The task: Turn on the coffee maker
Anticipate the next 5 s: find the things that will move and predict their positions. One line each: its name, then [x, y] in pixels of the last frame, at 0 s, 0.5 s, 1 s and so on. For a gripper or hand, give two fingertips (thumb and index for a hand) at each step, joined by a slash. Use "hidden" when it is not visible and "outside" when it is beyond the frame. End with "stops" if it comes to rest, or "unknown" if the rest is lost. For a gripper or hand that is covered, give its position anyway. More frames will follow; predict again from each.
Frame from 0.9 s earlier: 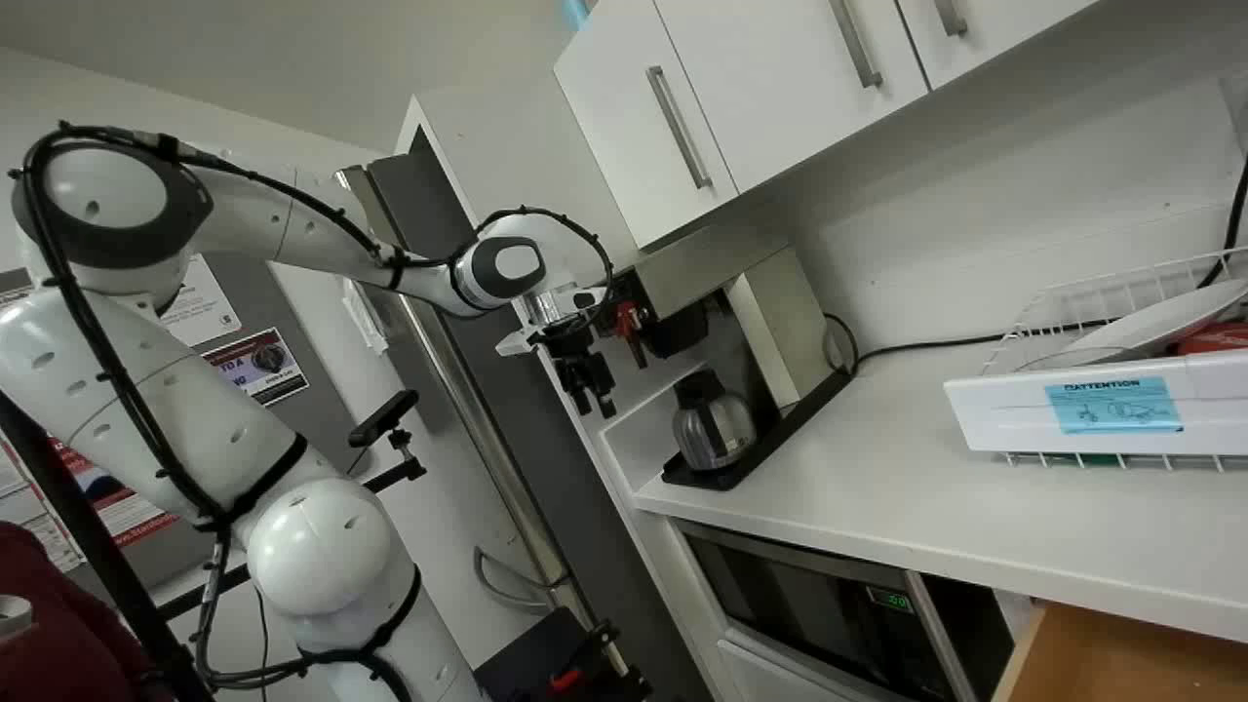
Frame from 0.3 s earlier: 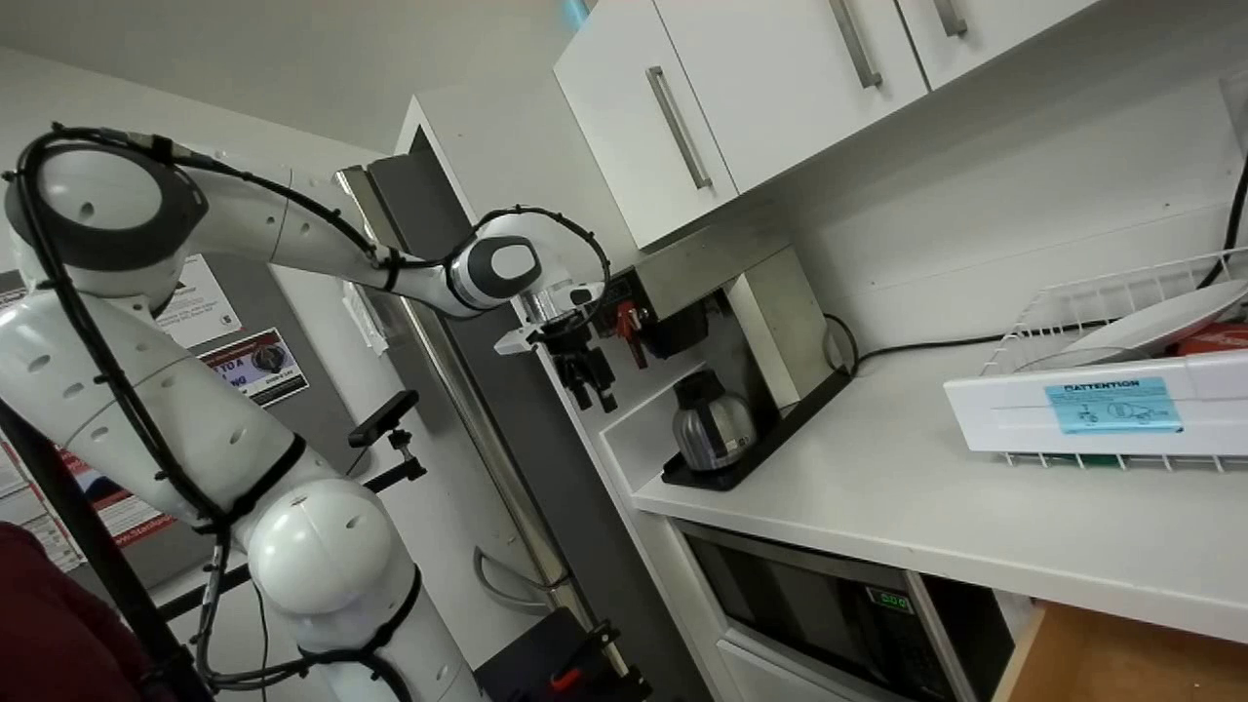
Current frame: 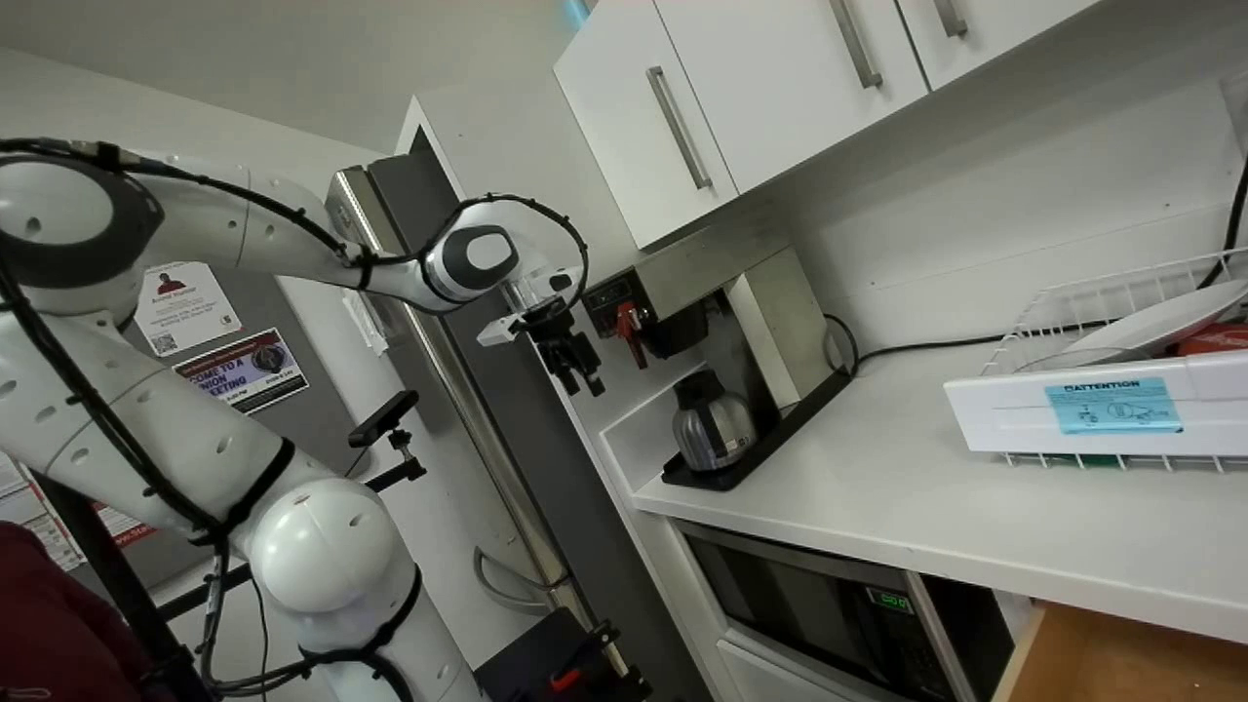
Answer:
human hand: outside outside [62, 536]/[82, 546] [96, 597]/[120, 608] [131, 575]/[158, 575] [155, 582]/[178, 579] [166, 584]/[189, 577] [173, 579]/[196, 572] [179, 580]/[202, 574] [185, 581]/[208, 575] [189, 579]/[212, 574]
gripper: [600, 392]/[576, 392] [573, 364]/[560, 364] [562, 346]/[562, 346] [573, 338]/[573, 338] [570, 337]/[570, 337] [573, 329]/[573, 329] [581, 333]/[581, 333] [584, 329]/[584, 329] [589, 326]/[589, 326] [593, 326]/[593, 326] [600, 323]/[599, 323]

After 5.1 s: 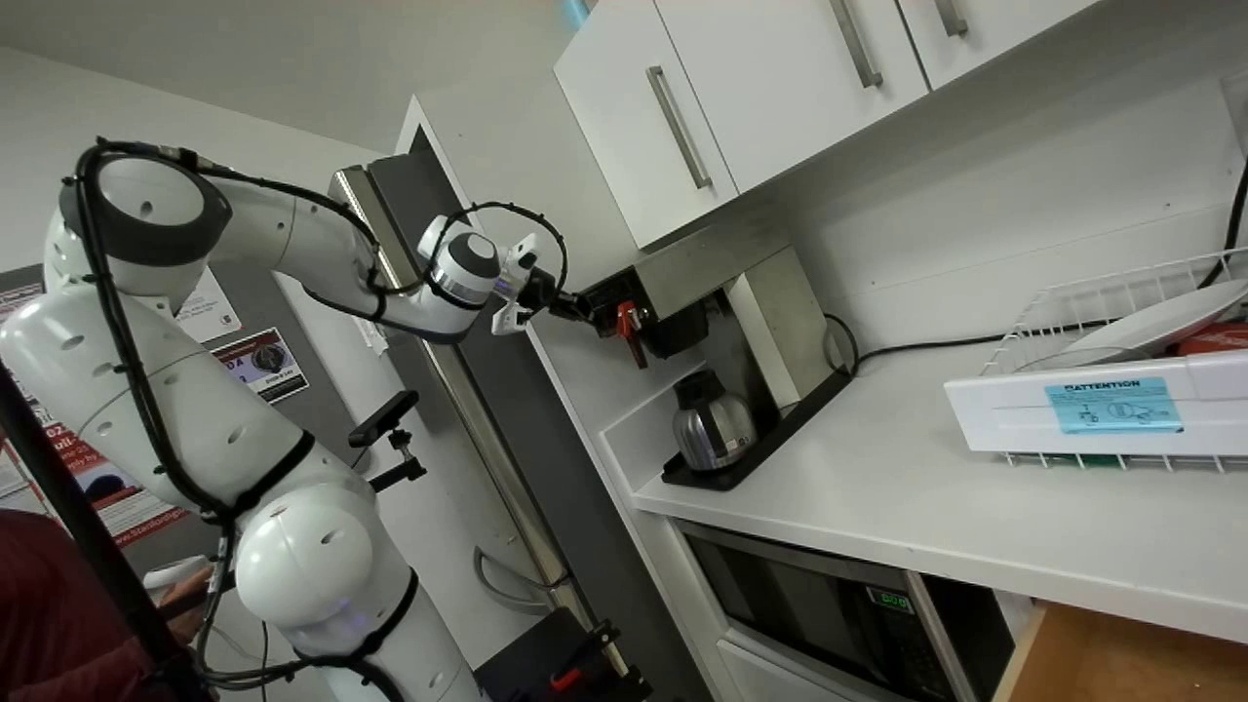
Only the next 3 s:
human hand: [189, 579]/[213, 573] [162, 568]/[185, 564] [62, 567]/[96, 567] [28, 593]/[60, 588] [17, 610]/[45, 603] outside outside
gripper: [600, 322]/[600, 322] [601, 320]/[601, 320] [585, 322]/[585, 322] [549, 322]/[549, 322] [534, 337]/[533, 337] [527, 349]/[526, 349] unknown

